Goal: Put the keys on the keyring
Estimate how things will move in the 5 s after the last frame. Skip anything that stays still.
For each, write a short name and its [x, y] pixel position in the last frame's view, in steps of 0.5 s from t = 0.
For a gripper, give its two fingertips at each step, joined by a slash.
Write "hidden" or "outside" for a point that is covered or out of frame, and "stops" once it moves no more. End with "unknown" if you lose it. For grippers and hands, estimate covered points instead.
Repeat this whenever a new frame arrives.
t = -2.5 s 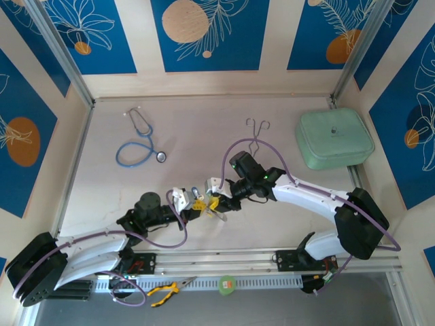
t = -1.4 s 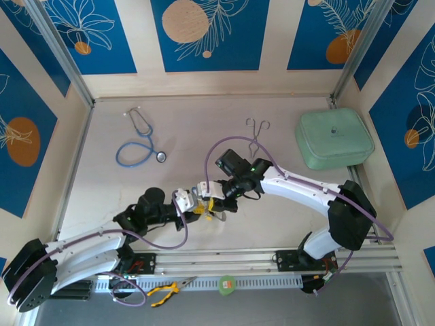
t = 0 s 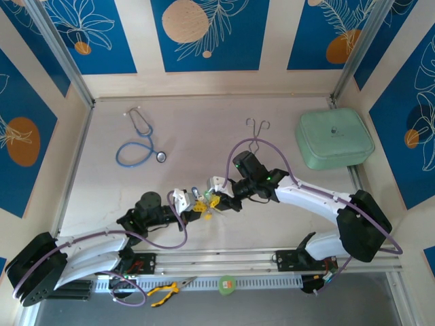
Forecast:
robot's left gripper: [206, 207]/[206, 208] [202, 201]/[204, 207] [202, 207]/[204, 210] [204, 207]/[204, 208] [204, 208]/[205, 208] [204, 208]/[205, 208] [205, 208]/[205, 209] [205, 208]/[205, 209] [205, 209]/[205, 209] [199, 202]/[202, 210] [198, 206]/[200, 211]

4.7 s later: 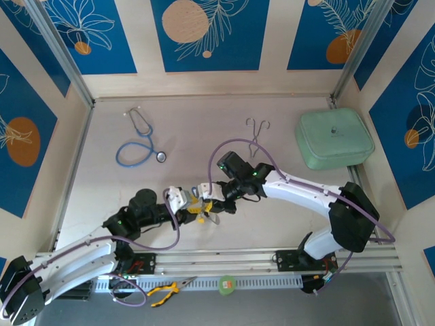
robot's left gripper: [198, 201]/[201, 209] [200, 209]/[201, 212] [202, 209]/[202, 210] [203, 209]/[203, 209] [203, 210]/[203, 211] [202, 212]/[202, 213] [202, 212]/[202, 213] [202, 212]/[202, 213] [202, 212]/[202, 213] [199, 204]/[202, 211] [200, 208]/[201, 211]
robot's right gripper: [208, 209]/[208, 209] [206, 210]/[206, 210] [210, 208]/[209, 202] [208, 208]/[207, 202] [211, 202]/[210, 196] [210, 211]/[209, 205] [212, 210]/[211, 204] [210, 214]/[209, 208] [208, 213]/[207, 210] [205, 211]/[205, 211] [204, 211]/[204, 211]

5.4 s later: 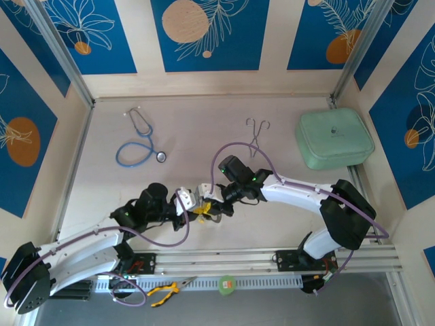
robot's right gripper: [204, 211]/[204, 211] [209, 212]/[208, 207] [213, 211]/[213, 205] [209, 210]/[208, 203] [207, 207]/[207, 207] [207, 208]/[207, 208] [210, 205]/[210, 198] [208, 201]/[208, 195] [206, 206]/[205, 200] [206, 208]/[205, 204] [205, 207]/[205, 206]

